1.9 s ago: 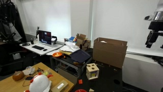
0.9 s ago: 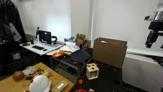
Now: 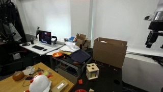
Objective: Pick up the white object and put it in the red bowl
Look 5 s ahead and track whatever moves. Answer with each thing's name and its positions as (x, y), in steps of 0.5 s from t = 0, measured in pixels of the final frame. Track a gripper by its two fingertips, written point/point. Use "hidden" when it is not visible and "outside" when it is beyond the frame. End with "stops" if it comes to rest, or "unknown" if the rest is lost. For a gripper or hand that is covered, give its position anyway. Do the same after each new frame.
gripper: (146, 45)/(147, 47) (135, 50)/(135, 53) (115, 60)/(113, 63) (102, 66)/(99, 69) (97, 74)/(94, 78) (95, 79)/(92, 83) (95, 82)/(93, 87) (96, 88)/outside (98, 90)/outside outside outside

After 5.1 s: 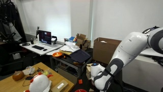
gripper: outside outside outside outside outside outside outside outside outside (94, 91)/outside (90, 85)/(87, 87)

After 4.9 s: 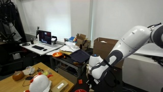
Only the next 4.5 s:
small white block: (90, 86) (85, 87) hidden hidden hidden hidden hidden hidden hidden hidden
gripper: (91, 86)/(88, 88) (86, 86)/(83, 89) (83, 91)/outside (85, 91)/outside (85, 87)/outside (91, 81)/(86, 85) (100, 83)/(96, 87) (116, 88)/outside (130, 90)/outside (137, 79)/(136, 86)

